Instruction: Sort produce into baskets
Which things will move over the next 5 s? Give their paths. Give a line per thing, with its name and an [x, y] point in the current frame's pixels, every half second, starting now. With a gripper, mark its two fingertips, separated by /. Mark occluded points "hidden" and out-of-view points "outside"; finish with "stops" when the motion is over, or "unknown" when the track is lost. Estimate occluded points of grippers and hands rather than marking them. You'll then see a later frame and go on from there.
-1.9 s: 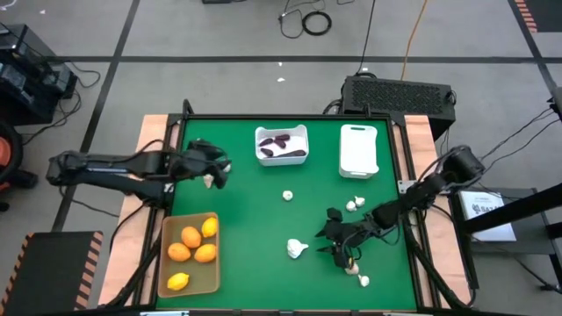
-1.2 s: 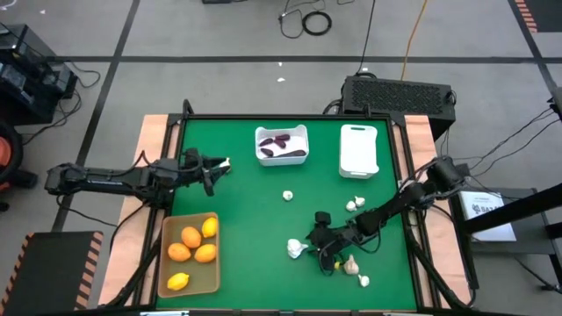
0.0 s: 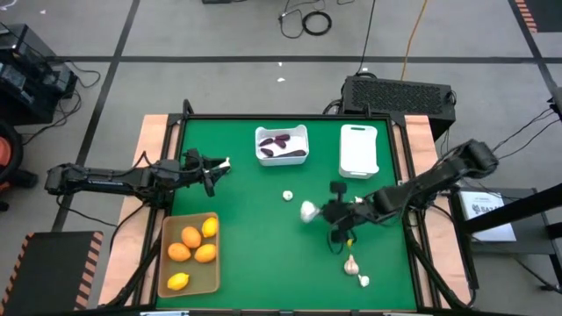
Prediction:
large white garlic bulb: [309, 211] [334, 190] [359, 169] [364, 165] stops
cream garlic bulb: hidden hidden hidden hidden hidden [208, 181] [208, 181] [208, 182] [211, 182] [221, 177] [310, 150]
robot's left gripper: [226, 160]/[230, 167] [226, 160]/[230, 167] [226, 160]/[230, 167] [226, 161]/[230, 167] [223, 158]/[229, 167] [207, 162]/[217, 167] [204, 169]/[215, 174] [205, 172]/[216, 179] [208, 176]/[216, 181] [232, 163]/[239, 168] [289, 144]/[294, 150]
robot's right gripper: [318, 212]/[318, 211] [347, 161]/[347, 160] [361, 149]/[361, 148] [362, 149]/[364, 146] [358, 151]/[365, 144] [345, 162]/[350, 154] [338, 177]/[342, 168] [337, 187]/[340, 177] [338, 197]/[340, 186] [342, 212]/[343, 202] [345, 221]/[345, 211]

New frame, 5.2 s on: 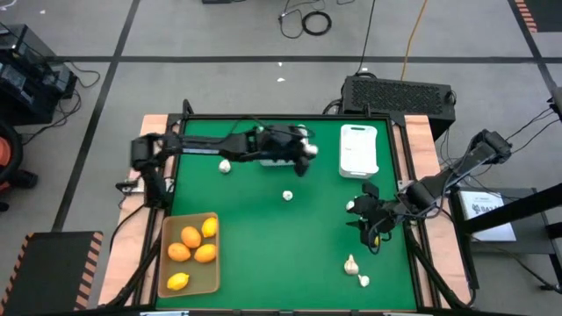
cream garlic bulb: [310, 150] [348, 147] [355, 151] stops
robot's left gripper: [309, 148]/[314, 154] [348, 144]/[352, 151] [356, 147]/[360, 155] [354, 145]/[360, 156] [320, 140]/[328, 152] [274, 145]/[278, 160] [251, 160]/[257, 174] [247, 160]/[253, 174] [247, 163]/[254, 176] [248, 165]/[254, 179] [247, 168]/[254, 182]
robot's right gripper: [347, 224]/[348, 213] [357, 226]/[358, 216] [360, 224]/[361, 214] [360, 224]/[361, 213] [362, 219]/[361, 208] [362, 211]/[361, 198] [361, 212]/[361, 197] [351, 215]/[350, 200] [349, 212]/[349, 200] [344, 205]/[344, 202] [350, 213]/[350, 200]

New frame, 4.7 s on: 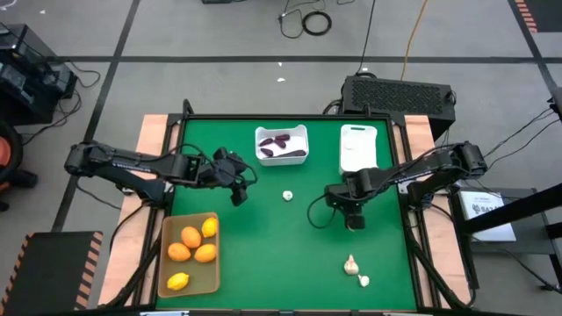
robot's left gripper: [248, 167]/[254, 181] [248, 169]/[255, 183] [286, 210]/[285, 226] [317, 246]/[314, 263] [340, 243]/[338, 260] [354, 250]/[351, 267] [357, 256]/[353, 272] [357, 259]/[353, 275] [355, 257]/[352, 273] stops
robot's right gripper: [348, 208]/[347, 204] [351, 214]/[350, 198] [348, 210]/[348, 202] [348, 206]/[348, 204] [349, 185]/[349, 182] [357, 154]/[358, 152] [357, 149]/[360, 143] [357, 153]/[365, 141] [357, 153]/[365, 141] [357, 153]/[364, 141] [362, 180]/[369, 168]

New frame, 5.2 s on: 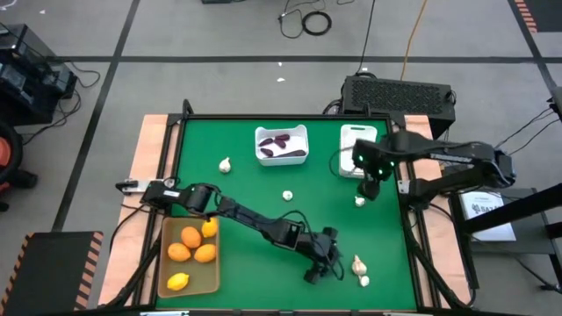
pinkish garlic bulb: [358, 266] hidden hidden [348, 257] stops
robot's left gripper: [342, 258]/[336, 273] [314, 243]/[309, 258] [272, 212]/[267, 228] [260, 191]/[259, 209] [258, 191]/[257, 209] [259, 192]/[258, 210] [260, 193]/[259, 210] [248, 189]/[247, 207] [240, 179]/[243, 196] [250, 183]/[251, 198] [252, 189]/[251, 206]
robot's right gripper: [365, 190]/[372, 178] [364, 228]/[371, 218] [354, 267]/[362, 259] [353, 274]/[362, 267] [353, 275]/[362, 267] [362, 286]/[371, 278] [362, 286]/[370, 279] [360, 283]/[362, 279] [353, 197]/[355, 192] [360, 145]/[364, 142] [361, 142]/[365, 139]

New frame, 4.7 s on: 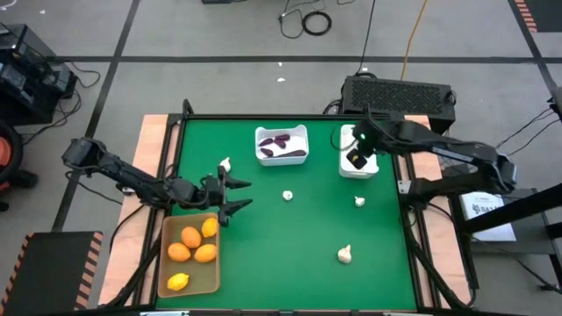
robot's left gripper: [251, 185]/[252, 201] [252, 192]/[251, 208] [253, 193]/[251, 210] [253, 192]/[253, 208] [254, 193]/[253, 209] [254, 191]/[253, 207] [254, 192]/[253, 208] [254, 192]/[253, 208] [254, 192]/[253, 208] [253, 187]/[254, 203] [231, 165]/[242, 172]
robot's right gripper: [360, 145]/[363, 141] [361, 144]/[367, 139] [356, 150]/[367, 142] [343, 177]/[352, 169] [342, 212]/[351, 203] [349, 218]/[361, 210] [359, 207]/[370, 199] [354, 205]/[363, 199] [350, 204]/[353, 202] [353, 169]/[356, 166] [359, 153]/[362, 150]

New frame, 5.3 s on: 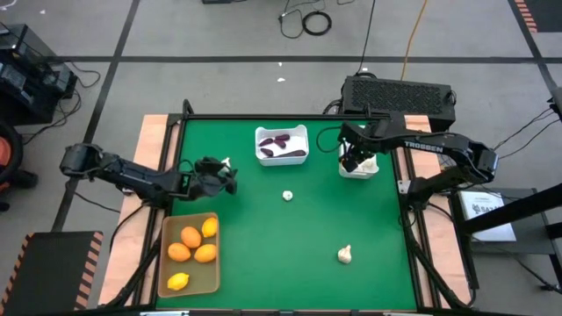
white garlic bulb with stem: [225, 165] [225, 165] [225, 165] [226, 164] [235, 163] [272, 163] [310, 163] [342, 161] [352, 161] stops
robot's left gripper: [227, 164]/[238, 170] [222, 161]/[233, 166] [220, 164]/[231, 169] [222, 164]/[232, 169] [231, 164]/[237, 167] [271, 164]/[275, 170] [310, 160]/[314, 168] [344, 158]/[347, 164] [354, 155]/[357, 163] [349, 154]/[353, 166] [299, 151]/[303, 164]
robot's right gripper: [358, 155]/[363, 151] [349, 159]/[359, 151] [345, 157]/[356, 149] [342, 161]/[352, 152] [335, 175]/[345, 166] [330, 196]/[340, 184] [332, 200]/[342, 187] [344, 200]/[354, 187] [347, 202]/[357, 188] [347, 202]/[357, 189] [342, 213]/[351, 199]

